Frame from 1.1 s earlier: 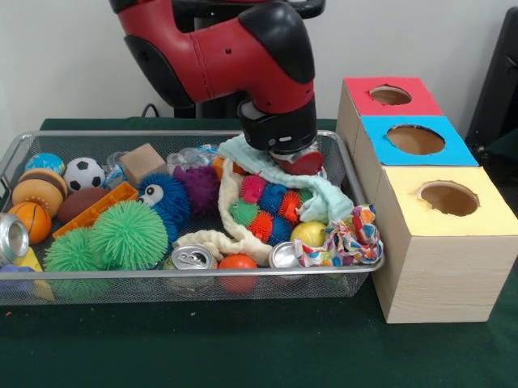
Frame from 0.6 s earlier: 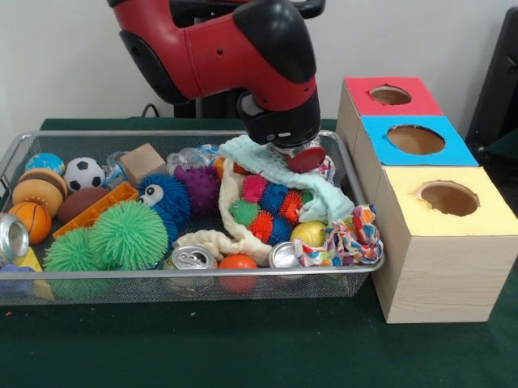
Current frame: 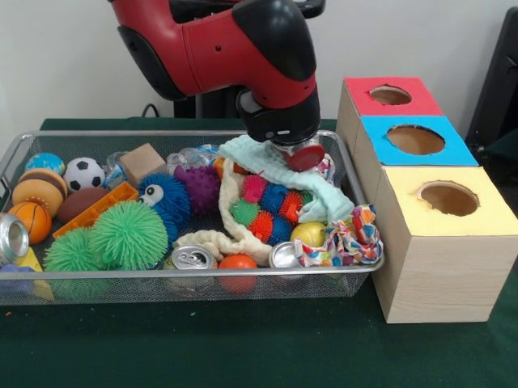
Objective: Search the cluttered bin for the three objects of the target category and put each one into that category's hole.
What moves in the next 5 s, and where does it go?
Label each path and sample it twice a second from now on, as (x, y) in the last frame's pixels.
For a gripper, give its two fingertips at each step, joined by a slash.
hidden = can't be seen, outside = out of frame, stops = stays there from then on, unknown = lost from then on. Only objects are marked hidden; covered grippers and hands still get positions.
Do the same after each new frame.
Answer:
mint green cloth: (290, 177) (287, 175) (287, 183) (278, 203) (246, 228) (240, 241) (225, 242) (222, 242) (220, 242) (219, 242) (211, 243)
colourful patterned cloth: (314, 173) (310, 170) (308, 175) (296, 188) (266, 201) (237, 212) (220, 217) (215, 218) (211, 219) (209, 218) (201, 217)
cream cloth: (227, 224) (227, 224) (226, 225) (218, 228) (225, 215) (252, 210) (262, 205) stops
multicoloured spiky ball: (270, 209) (269, 210) (265, 214) (257, 225) (243, 232) (226, 236) (236, 236) stops
orange building brick: (242, 172) (241, 171) (242, 171) (244, 162) (244, 163) (253, 156) stops
green spiky ball: (129, 236) (129, 236) (129, 236) (129, 236) (129, 236) (125, 235) (115, 232) (111, 230) (109, 230) (106, 230) (97, 229)
green spiky ball: (79, 262) (79, 262) (79, 262) (79, 262) (79, 262) (78, 262) (70, 261) (66, 261) (63, 261) (60, 261) (53, 260)
blue spiky toy with eyes: (161, 206) (161, 206) (161, 206) (161, 206) (160, 206) (162, 207) (155, 213) (151, 214) (148, 216) (147, 216) hidden
silver can: (286, 264) (286, 264) (284, 264) (279, 264) (277, 268) stops
pull-tab soda can: (191, 269) (191, 269) (191, 269) (191, 269) (191, 270) (186, 273) (173, 274) (166, 274) (162, 274) (158, 274) (147, 274)
gripper: (309, 178)/(309, 178) (302, 168)/(302, 168) (298, 174)/(298, 174) (286, 190)/(286, 190) (253, 212)/(253, 212) (220, 234)/(220, 234) (206, 250)/(206, 250) (204, 257)/(204, 257) (200, 259)/(200, 259) (199, 258)/(199, 258) (188, 255)/(188, 255)

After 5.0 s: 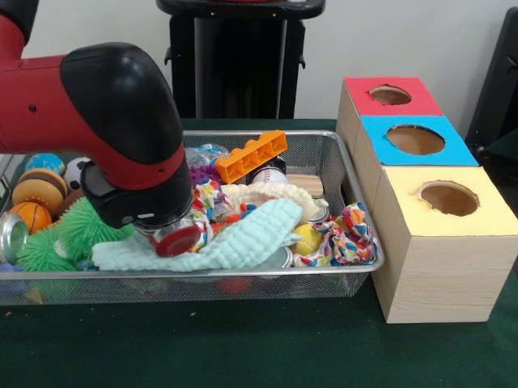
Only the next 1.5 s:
mint green cloth: (210, 243) (189, 251) (178, 259) (176, 263)
colourful patterned cloth: (200, 217) (174, 217) (138, 224) (113, 230)
gripper: (182, 254)/(182, 254) (154, 240)/(154, 240) (103, 242)/(103, 242) (71, 243)/(71, 243)

